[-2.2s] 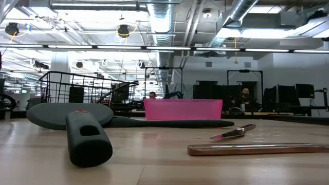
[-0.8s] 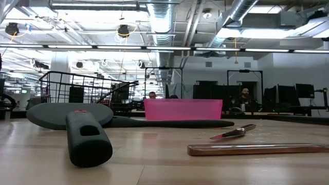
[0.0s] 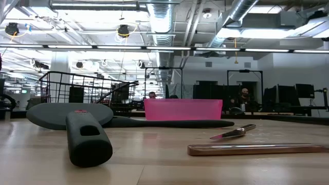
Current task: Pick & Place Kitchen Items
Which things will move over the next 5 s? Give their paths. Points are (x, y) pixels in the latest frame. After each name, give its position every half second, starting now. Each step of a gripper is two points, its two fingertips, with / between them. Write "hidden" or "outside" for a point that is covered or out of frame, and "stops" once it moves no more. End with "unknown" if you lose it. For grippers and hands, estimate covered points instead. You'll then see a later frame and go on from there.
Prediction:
gray turner with steel shaft: hidden hidden hidden (200, 4) (198, 3) (195, 2) (191, 2) hidden hidden (153, 21) (118, 45)
robot's right gripper: outside outside outside outside outside outside outside/(186, 11) outside/(182, 0) outside (172, 2)/(174, 5) (130, 21)/(131, 23)

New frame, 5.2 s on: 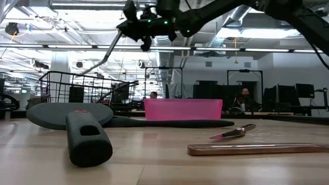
gray turner with steel shaft: (104, 55) (101, 67) (98, 75) (96, 84) (94, 91) (94, 93) (96, 93) (98, 94) (99, 94) (106, 100) (106, 100)
robot's right gripper: (118, 27)/(119, 30) (118, 30)/(119, 32) (113, 42)/(115, 44) (108, 50)/(110, 52) (106, 54)/(112, 59) (105, 50)/(118, 57) (112, 59)/(126, 62) (124, 66)/(135, 63) (123, 66)/(134, 66) (136, 73)/(142, 73) (185, 43)/(188, 50)

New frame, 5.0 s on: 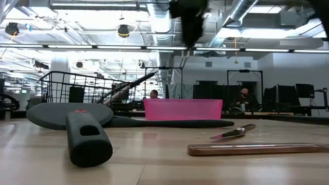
wide round gray spatula: (77, 128) (77, 128) (77, 128) (77, 128) (94, 121) (120, 41) hidden hidden hidden hidden hidden
slim black silicone spatula: (163, 123) (163, 123) (163, 123) (163, 123) (171, 124) stops
robot's right gripper: (185, 43)/(188, 50) (210, 14)/(209, 33) (104, 63)/(130, 76) (56, 116)/(100, 120) (92, 148)/(101, 146) (119, 73)/(123, 74) outside outside outside outside outside

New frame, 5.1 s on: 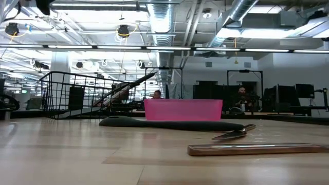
wide round gray spatula: hidden hidden (167, 6) (120, 40) (112, 52) (107, 54) (105, 54) (104, 53) (103, 59) (102, 63) (102, 65)
robot's right gripper: outside outside (165, 12)/(167, 13) (127, 47)/(130, 47) (121, 62)/(123, 61) (118, 63)/(120, 62) (116, 62)/(119, 61) (115, 61)/(117, 60) (114, 68)/(117, 67) (114, 72)/(116, 70) (114, 72)/(116, 71)

